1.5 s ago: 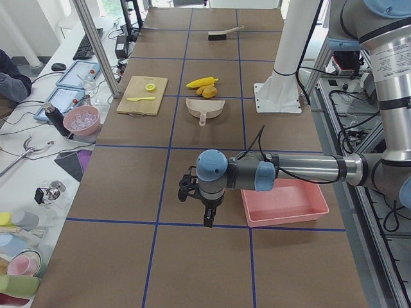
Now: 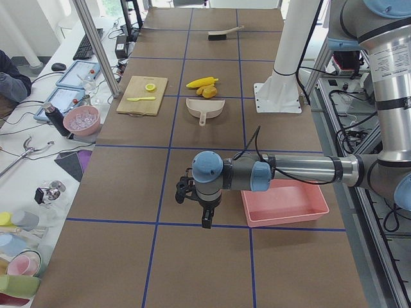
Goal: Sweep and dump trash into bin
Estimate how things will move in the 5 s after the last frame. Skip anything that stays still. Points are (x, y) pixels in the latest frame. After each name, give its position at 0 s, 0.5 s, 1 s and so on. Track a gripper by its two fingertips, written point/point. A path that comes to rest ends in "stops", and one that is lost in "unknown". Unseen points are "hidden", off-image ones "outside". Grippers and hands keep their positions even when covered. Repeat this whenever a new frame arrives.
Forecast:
robot's left gripper: (208, 223)/(213, 201) (207, 225)/(211, 203) (206, 225)/(210, 202) (204, 223)/(209, 201) (203, 224)/(207, 202) (203, 221)/(208, 198) (189, 193)/(200, 174) (182, 149)/(198, 140) (193, 122)/(210, 119) (197, 125)/(213, 128) (199, 120)/(216, 124)
robot's right gripper: (208, 9)/(207, 4) (208, 10)/(207, 4) (206, 9)/(205, 4) (208, 11)/(207, 6) (218, 15)/(217, 12) (225, 21)/(223, 16) (228, 28)/(225, 23) (230, 30)/(228, 25) (231, 32)/(229, 27) (234, 35)/(232, 29) (236, 37)/(234, 32)

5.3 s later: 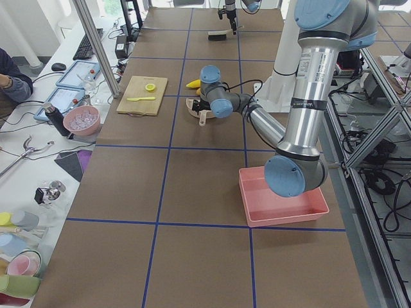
hand brush with black bristles: (223, 33) (224, 34) (223, 34) (216, 35) (209, 36) (203, 39) (205, 49) (208, 60) (212, 69) (216, 77) (217, 83)
robot's right gripper: (237, 38)/(235, 33) (237, 38)/(236, 36) (237, 38)/(236, 36) (233, 36)/(232, 34) (224, 38)/(223, 37) (215, 42)/(215, 40) (217, 53)/(217, 52) (223, 64)/(223, 62) (222, 73)/(221, 71) (229, 81)/(229, 79) (230, 85)/(230, 82)

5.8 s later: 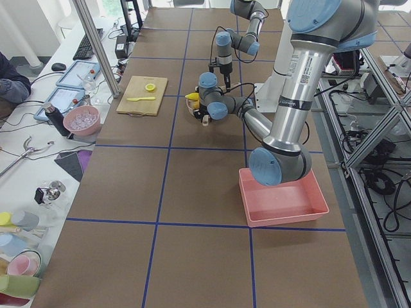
beige dustpan: (205, 110) (205, 110) (205, 110) (204, 110) (204, 109) (203, 109) (202, 108) (201, 106) (199, 107) (195, 121) (196, 139)
hand brush with black bristles: (217, 92) (221, 95) (222, 96) (222, 96) (216, 89) (211, 80) (210, 66) (210, 52) (210, 39) (214, 35) (217, 34)
yellow corn cob: (202, 96) (203, 99) (202, 100) (201, 101) (201, 100) (201, 100) (200, 98) (198, 97) (196, 98) (189, 113) (187, 133)
brown potato: hidden hidden hidden hidden hidden hidden hidden hidden hidden (207, 124) (210, 134)
tan ginger root: (200, 104) (200, 106) (200, 107) (199, 107) (199, 107) (199, 106) (198, 105) (198, 104) (197, 106) (192, 122) (193, 142)
robot's left gripper: (204, 121)/(208, 121) (205, 120)/(208, 120) (206, 121)/(207, 120) (207, 121)/(207, 121) (207, 119)/(207, 119) (207, 118)/(207, 118) (207, 114)/(207, 114) (208, 111)/(208, 111) (211, 117)/(211, 117) (212, 134)/(213, 134) (218, 148)/(219, 148)
robot's right gripper: (229, 94)/(229, 92) (233, 101)/(232, 99) (235, 104)/(235, 102) (235, 103)/(234, 102) (229, 95)/(229, 94) (225, 85)/(225, 84) (221, 67)/(221, 66) (222, 53)/(222, 52) (224, 43)/(224, 42) (229, 37)/(229, 36) (230, 38)/(230, 37)

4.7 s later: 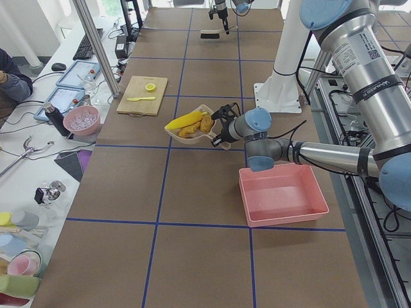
beige dustpan: (193, 128) (198, 149) (227, 164) (259, 179) (278, 189) (286, 195) (293, 200) (283, 189) (269, 173) (254, 158) (244, 147)
yellow corn cob: (186, 120) (189, 144) (216, 159) (246, 172) (262, 180) (263, 182) (263, 184) stops
brown potato: (207, 124) (213, 144) (242, 159) (272, 173) (289, 181) (289, 180) (290, 180) (294, 184) (299, 191) (303, 196) (303, 196)
tan ginger root: (190, 130) (195, 154) (223, 168) (252, 182) (267, 192) (266, 199) (264, 206) stops
robot's left gripper: (214, 140)/(214, 140) (225, 161)/(225, 161) (255, 184)/(255, 183) (290, 193)/(290, 193) (311, 202)/(312, 202) (316, 204)/(316, 204) (319, 208)/(319, 208) (316, 204)/(316, 204) (298, 187)/(298, 187) (279, 171)/(279, 171) (253, 157)/(253, 157)
robot's right gripper: (230, 37)/(230, 36) (231, 39)/(231, 37) (233, 40)/(232, 39) (233, 41)/(232, 38) (232, 42)/(232, 36) (226, 37)/(225, 32) (215, 27)/(215, 22) (207, 17)/(209, 13) (199, 7)/(203, 3) (202, 4)/outside (205, 8)/(209, 3)

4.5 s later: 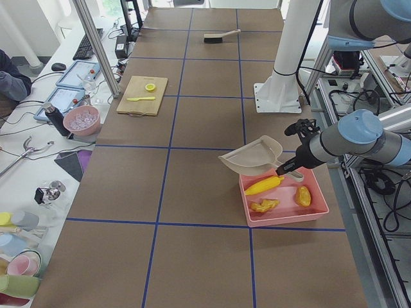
beige dustpan: (255, 158) (244, 148) (234, 137) (224, 127) (219, 120) (213, 113) (209, 109) (209, 109) (208, 109) (207, 111) (207, 113)
robot's left gripper: (280, 172)/(280, 171) (254, 158)/(255, 158) (236, 147)/(236, 147) (232, 135)/(233, 135) (230, 125)/(230, 125) (216, 116)/(216, 117) (212, 118)/(212, 118) (209, 118)/(209, 118) (206, 117)/(207, 117) stops
robot's right gripper: (202, 4)/outside (205, 7)/(209, 3) (205, 10)/(209, 6) (208, 13)/(209, 7) stops

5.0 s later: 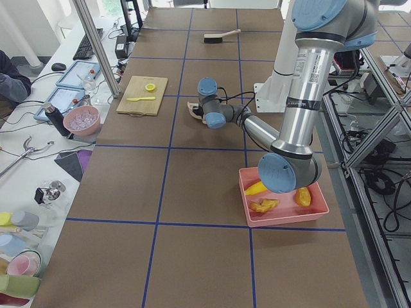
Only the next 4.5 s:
robot's left gripper: (205, 117)/(206, 117) (201, 115)/(212, 116) (185, 120)/(202, 119) (170, 154)/(186, 144) (183, 203)/(191, 183) (202, 221)/(202, 198) (203, 223)/(202, 199) (193, 220)/(195, 197) (183, 214)/(186, 191) (175, 210)/(179, 188)

